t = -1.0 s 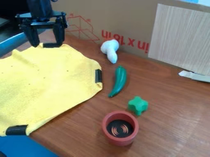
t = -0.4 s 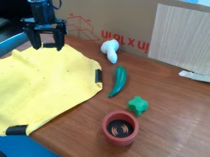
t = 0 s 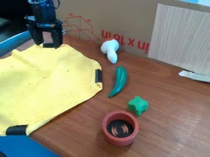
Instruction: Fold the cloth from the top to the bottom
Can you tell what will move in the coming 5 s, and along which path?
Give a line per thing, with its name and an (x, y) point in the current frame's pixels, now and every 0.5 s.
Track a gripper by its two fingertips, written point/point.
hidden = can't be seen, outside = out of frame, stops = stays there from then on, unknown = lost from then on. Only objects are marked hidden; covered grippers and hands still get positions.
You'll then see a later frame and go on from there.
yellow cloth with black tape: (40, 85) (40, 85) (40, 85) (40, 85) (40, 85) (40, 85) (40, 83) (40, 82) (41, 77) (44, 71) (45, 70)
black robot gripper: (38, 45)/(56, 48) (39, 39)/(54, 45) (40, 40)/(55, 46) (41, 41)/(55, 47) (41, 40)/(55, 47) (41, 39)/(55, 47) (43, 40)/(53, 46) (45, 42)/(51, 46) (47, 40)/(51, 42) (49, 33)/(52, 36) (48, 31)/(51, 34)

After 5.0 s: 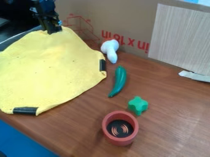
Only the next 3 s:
yellow cloth with black tape: (45, 70) (46, 70) (45, 73) (45, 77) (44, 82) (44, 85) (44, 86)
black robot gripper: (48, 31)/(51, 34) (47, 32)/(49, 34) (42, 41)/(45, 43) (39, 51)/(41, 53) (39, 63)/(41, 65) (38, 78)/(40, 79) (37, 87)/(40, 89)

